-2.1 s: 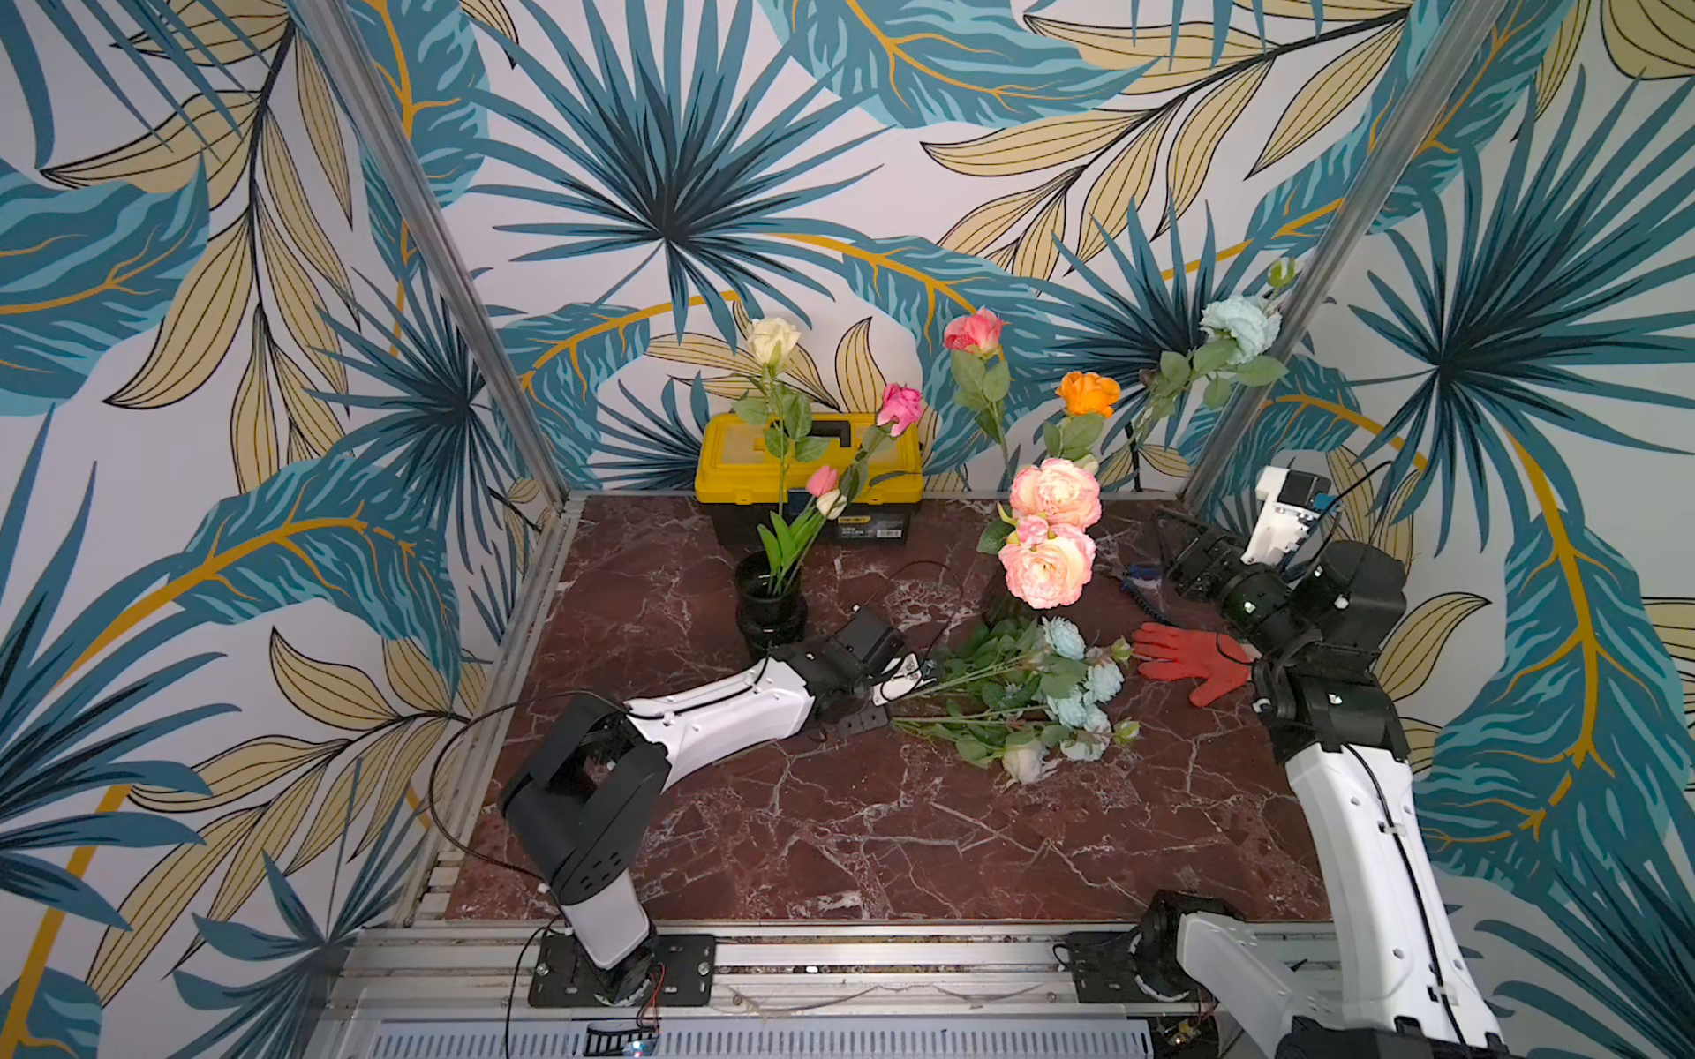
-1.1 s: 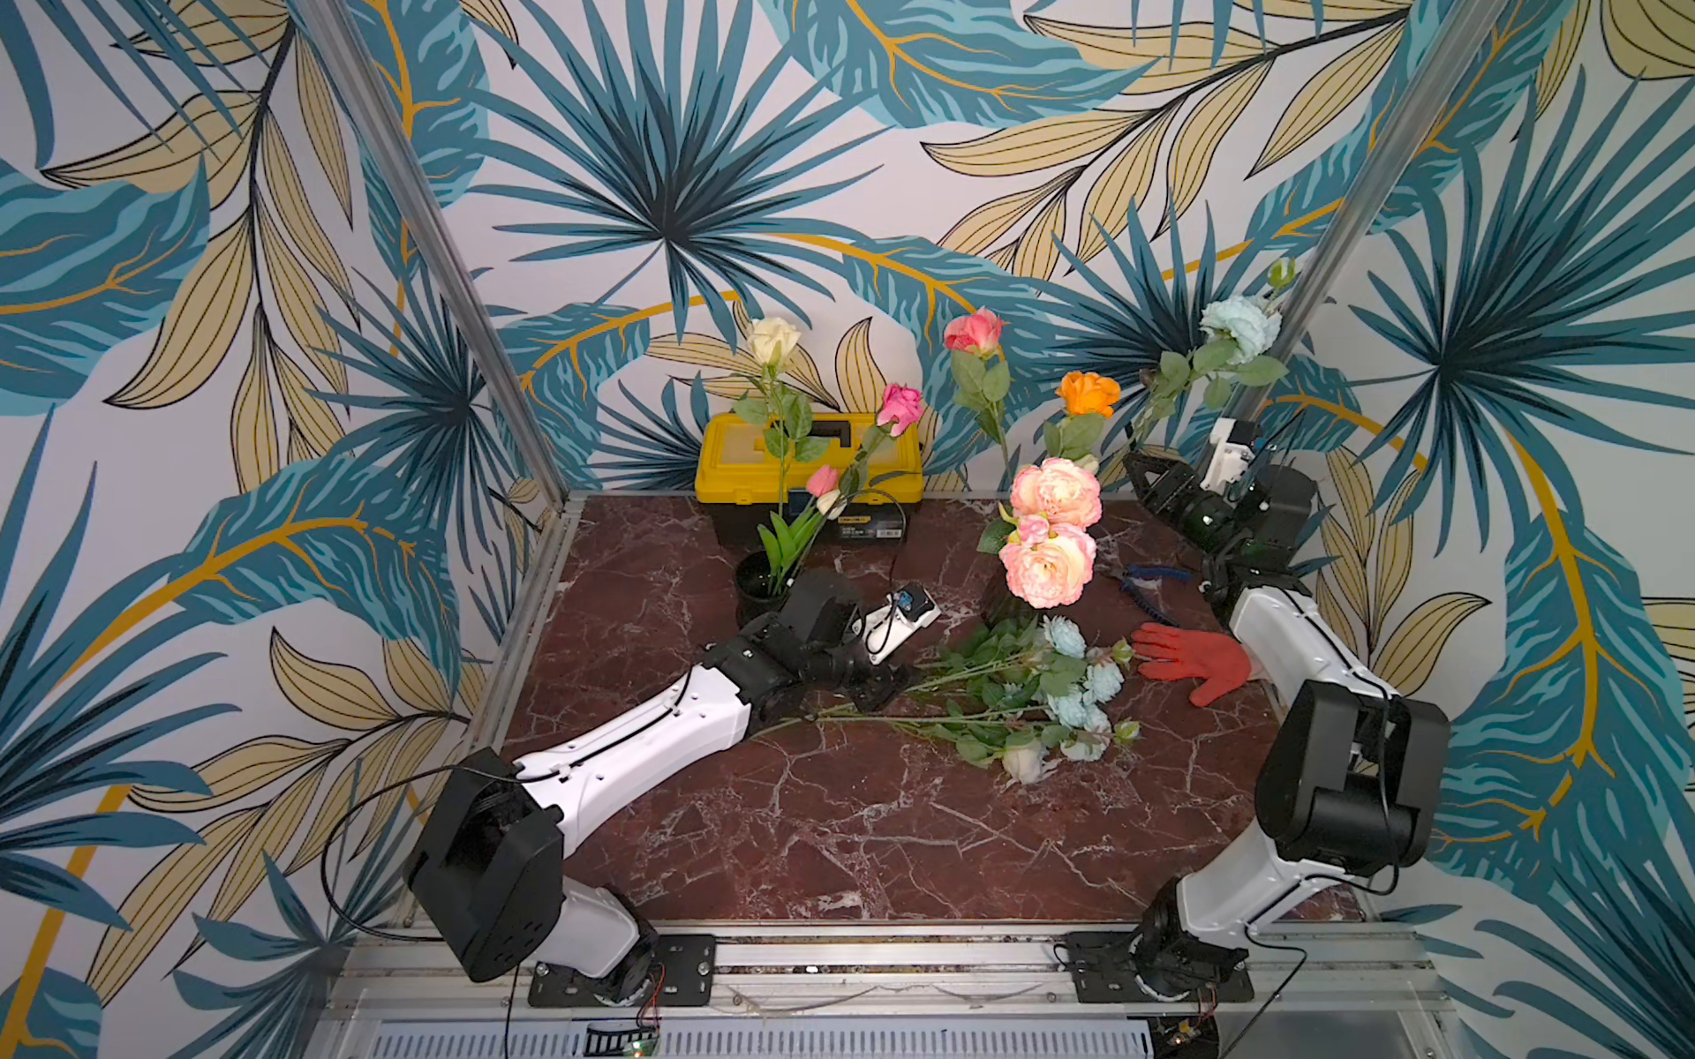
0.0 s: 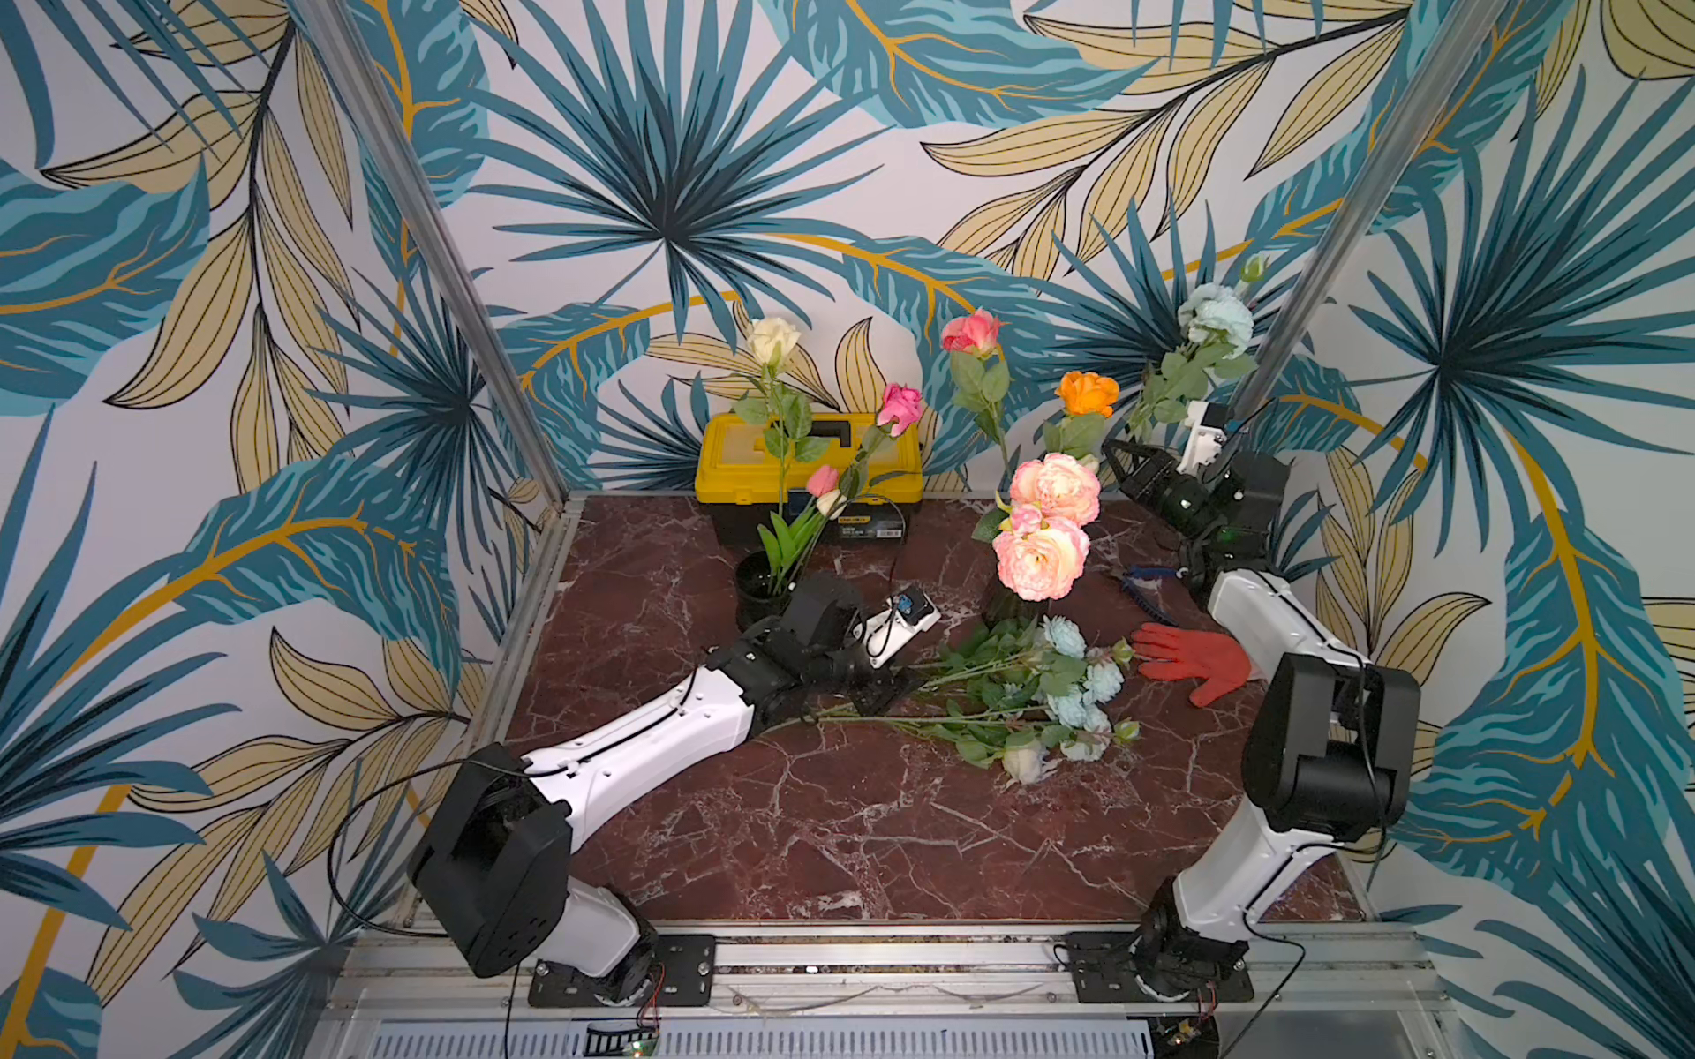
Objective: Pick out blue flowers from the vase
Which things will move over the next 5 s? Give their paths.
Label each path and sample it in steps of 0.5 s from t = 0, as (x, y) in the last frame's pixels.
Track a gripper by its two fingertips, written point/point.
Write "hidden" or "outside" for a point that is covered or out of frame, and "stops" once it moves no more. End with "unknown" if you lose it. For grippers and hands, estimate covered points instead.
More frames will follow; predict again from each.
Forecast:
pale blue flower stem: (1176, 387) (1222, 346) (1265, 303) (1322, 245) (1328, 293) (1291, 418) (1224, 492) (1152, 518) (1123, 523) stops
pink peony stem: (1041, 532) (1078, 563) (1120, 583) (1092, 585) (1053, 575) (1033, 558) (1020, 553) stops
left gripper: (898, 702)/(914, 672) (898, 703)/(914, 674) (898, 704)/(914, 675) (898, 706)/(914, 677) (928, 714)/(938, 679) (978, 726)/(977, 680) (1024, 717)/(1016, 674) (1047, 702)/(1038, 666) (1049, 694)/(1040, 660) (1046, 684)/(1036, 654) (1037, 679)/(1031, 658)
right gripper: (1107, 463)/(1120, 442) (1136, 438)/(1144, 424) (1164, 415)/(1172, 401) (1202, 383)/(1211, 370) (1203, 432)/(1213, 419) (1172, 540)/(1183, 526) (1130, 598)/(1139, 585) (1089, 617)/(1096, 604) (1060, 622)/(1069, 609) stops

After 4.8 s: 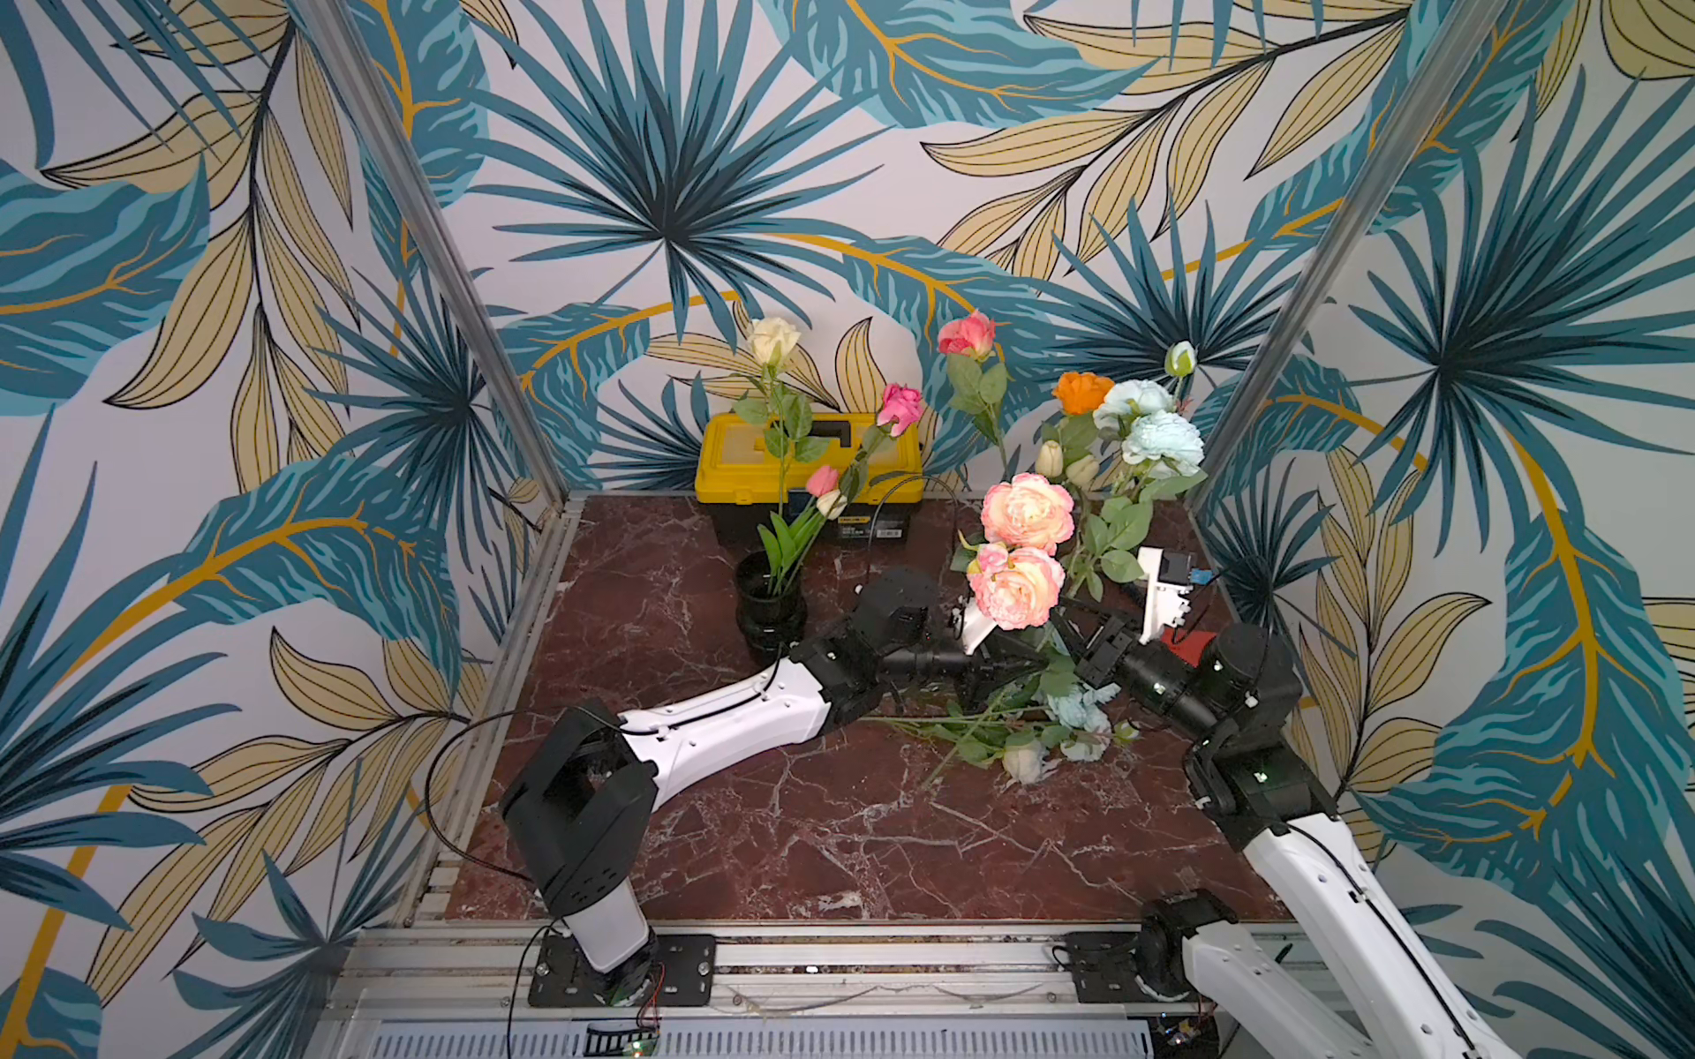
pale blue flower stem: (1110, 522) (1131, 540) (1087, 568) (1054, 606) (1048, 662) (1039, 707) (1034, 741) (1041, 768) stops
left gripper: (1041, 680)/(1033, 654) (1030, 678)/(1028, 665) (974, 693)/(969, 683) (935, 716)/(930, 704) (928, 761)/(923, 747) (921, 790)/(915, 775) (913, 798)/(909, 782) (912, 776)/(912, 759) (861, 735)/(867, 703) (735, 698)/(735, 647) (691, 701)/(677, 654)
right gripper: (1051, 620)/(1062, 606) (1051, 622)/(1062, 609) (1072, 629)/(1083, 598) (1103, 637)/(1112, 598) (1117, 630)/(1123, 593) (1124, 630)/(1123, 588) (1122, 628)/(1121, 584) (1119, 629)/(1122, 590) (1118, 644)/(1126, 607) (1115, 672)/(1135, 637) (1094, 681)/(1116, 651)

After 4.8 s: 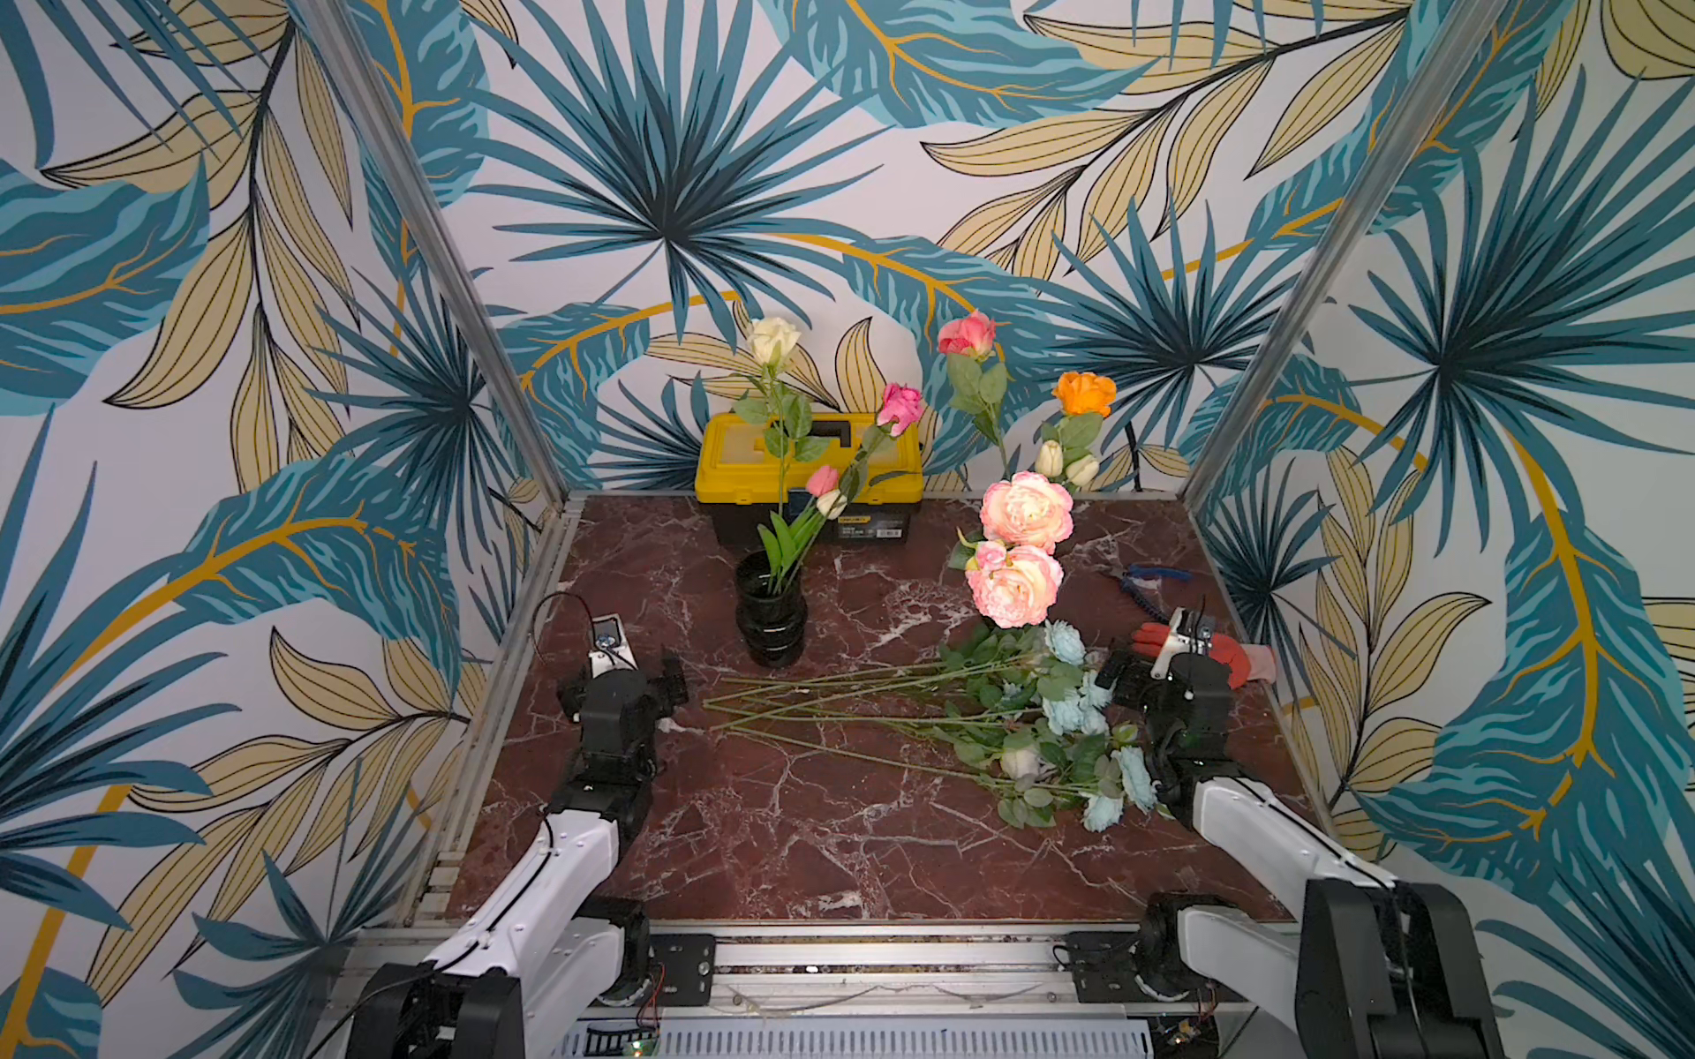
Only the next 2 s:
left gripper: (686, 702)/(670, 654) (700, 700)/(690, 654) (699, 699)/(691, 652) (701, 690)/(693, 644) (710, 680)/(702, 635)

